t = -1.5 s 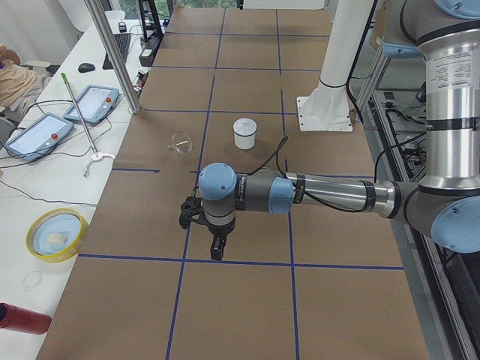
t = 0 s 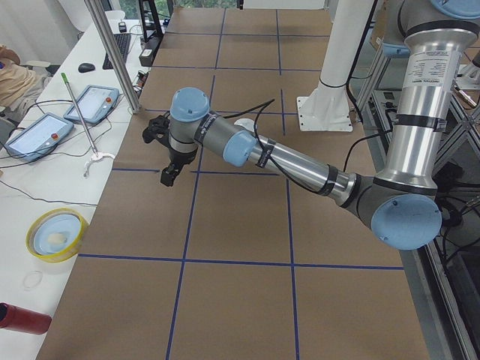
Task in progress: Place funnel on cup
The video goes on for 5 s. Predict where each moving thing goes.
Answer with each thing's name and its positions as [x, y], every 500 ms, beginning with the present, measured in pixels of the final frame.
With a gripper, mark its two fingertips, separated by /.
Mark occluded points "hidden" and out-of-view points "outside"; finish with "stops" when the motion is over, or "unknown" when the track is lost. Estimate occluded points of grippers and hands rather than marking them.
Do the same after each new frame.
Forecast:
white round lid: [245, 126] [245, 126] [245, 126] [245, 126] [245, 126] [245, 126] [245, 126] [245, 125] [248, 129] [252, 135] [253, 143]
robot's left gripper: [170, 185]/[187, 165] [195, 155]/[205, 136] [226, 133]/[228, 117] [241, 123]/[239, 109] [242, 127]/[240, 114] [243, 128]/[241, 115] [246, 128]/[244, 116] [246, 125]/[245, 118] [245, 119]/[244, 114] [251, 125]/[253, 120] [251, 149]/[252, 143]

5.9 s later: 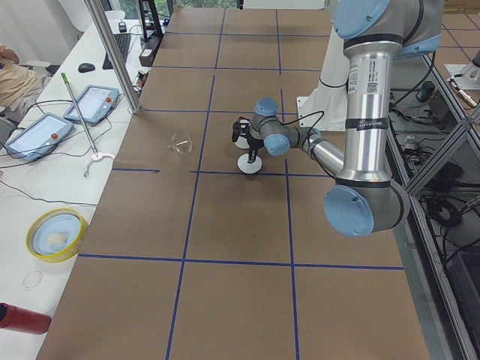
clear glass funnel: [181, 143] [181, 143] [181, 143] [181, 143] [181, 143] [181, 143] [181, 143] [181, 143] [181, 143] [180, 136] [180, 129]
robot's left gripper: [250, 163]/[251, 157] [250, 163]/[251, 157] [249, 164]/[250, 158] [248, 165]/[250, 155] [242, 152]/[242, 136] [225, 132]/[216, 114] [205, 131]/[193, 116] [188, 141]/[176, 127] [180, 141]/[173, 134] [175, 137]/[174, 135] [173, 130]/[172, 130]

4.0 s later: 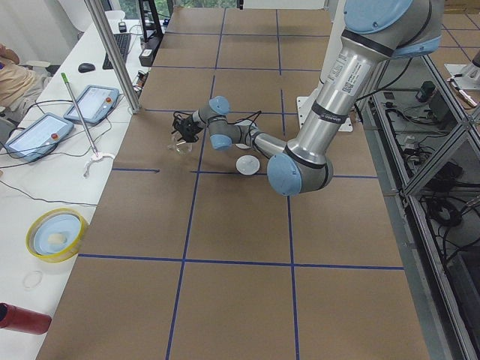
clear glass funnel: [181, 143] [180, 136] [180, 129] [187, 121] [201, 112] [215, 103] [226, 102] [234, 110] [240, 117] [243, 121] [244, 123]
robot's left gripper: [180, 141]/[173, 134] [175, 137]/[174, 135] [173, 130]/[172, 130] [180, 99]/[180, 98] [203, 81]/[202, 81] [218, 85]/[218, 84] [226, 100]/[226, 100] [236, 108]/[236, 108] [239, 109]/[239, 108] [244, 118]/[244, 117] [244, 118]/[244, 118]

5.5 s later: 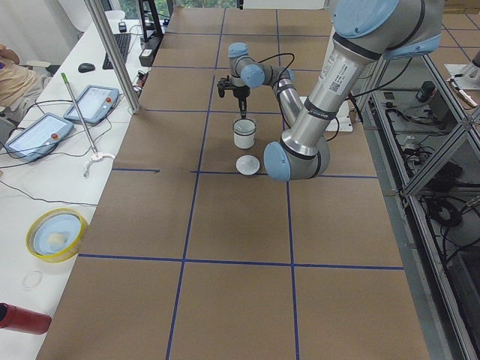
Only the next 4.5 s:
robot's left gripper: [245, 119]/[244, 118] [244, 120]/[243, 110] [227, 126]/[231, 112] [204, 171]/[216, 155] [210, 239]/[219, 216] [228, 253]/[234, 227] stops

